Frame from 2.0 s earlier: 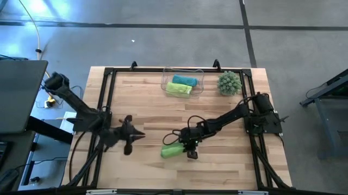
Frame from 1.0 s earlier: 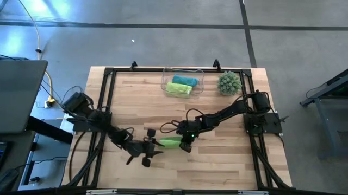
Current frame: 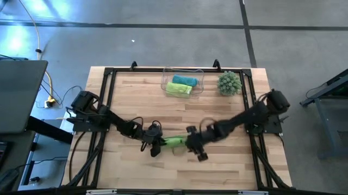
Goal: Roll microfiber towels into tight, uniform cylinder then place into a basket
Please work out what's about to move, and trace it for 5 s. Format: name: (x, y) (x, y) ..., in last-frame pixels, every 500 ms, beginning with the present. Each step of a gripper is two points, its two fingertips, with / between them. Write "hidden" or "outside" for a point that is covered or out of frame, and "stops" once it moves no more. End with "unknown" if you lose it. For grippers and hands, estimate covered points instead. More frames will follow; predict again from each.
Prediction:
rolled green microfiber towel: (175, 141) (174, 141) (173, 142) (171, 143) (173, 146) (175, 144) (177, 141) (176, 143) (175, 145) (176, 141) (177, 127)
robot's left gripper: (165, 143)/(165, 144) (167, 142)/(167, 144) (167, 144)/(167, 146) (166, 149)/(166, 153) (166, 148)/(166, 152) (171, 144)/(171, 149) (168, 145)/(169, 150) (171, 151)/(172, 156) (172, 150)/(173, 155) (165, 151)/(166, 156) (158, 151)/(157, 156)
robot's right gripper: (188, 151)/(186, 145) (184, 149)/(182, 144) (183, 143)/(182, 137) (184, 142)/(184, 141) (185, 146)/(185, 146) (184, 144)/(184, 144) (186, 147)/(185, 143) (179, 146)/(178, 141) (179, 151)/(178, 144) (178, 146)/(178, 143) (180, 126)/(180, 125)

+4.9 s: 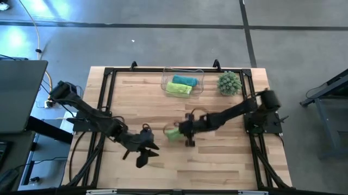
rolled green microfiber towel: (176, 134) (181, 101) (183, 82) stops
robot's left gripper: (159, 150)/(159, 156) (158, 147)/(156, 153) (159, 143)/(157, 149) (158, 143)/(157, 149) (159, 142)/(158, 148) (152, 130)/(151, 136) (150, 123)/(148, 130) (149, 115)/(149, 120) (143, 106)/(144, 110) (142, 110)/(141, 115) (144, 109)/(143, 114)
robot's right gripper: (181, 134)/(181, 133) (184, 88)/(184, 87) (183, 83)/(183, 82) (181, 85)/(182, 83) (185, 87)/(188, 81) (196, 91)/(198, 83) (209, 111)/(209, 103) (211, 114)/(212, 106) (211, 113)/(213, 105) (212, 116)/(214, 108) (213, 116)/(214, 108)

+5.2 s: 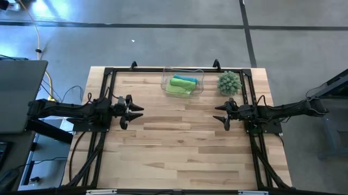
robot's left gripper: (144, 110)/(143, 114) (143, 109)/(143, 114) (136, 104)/(135, 109) (127, 90)/(127, 95) (126, 84)/(127, 89) stops
robot's right gripper: (213, 116)/(214, 108) (214, 112)/(216, 105) (219, 102)/(221, 96) (228, 83)/(234, 79) (248, 72)/(255, 72) stops

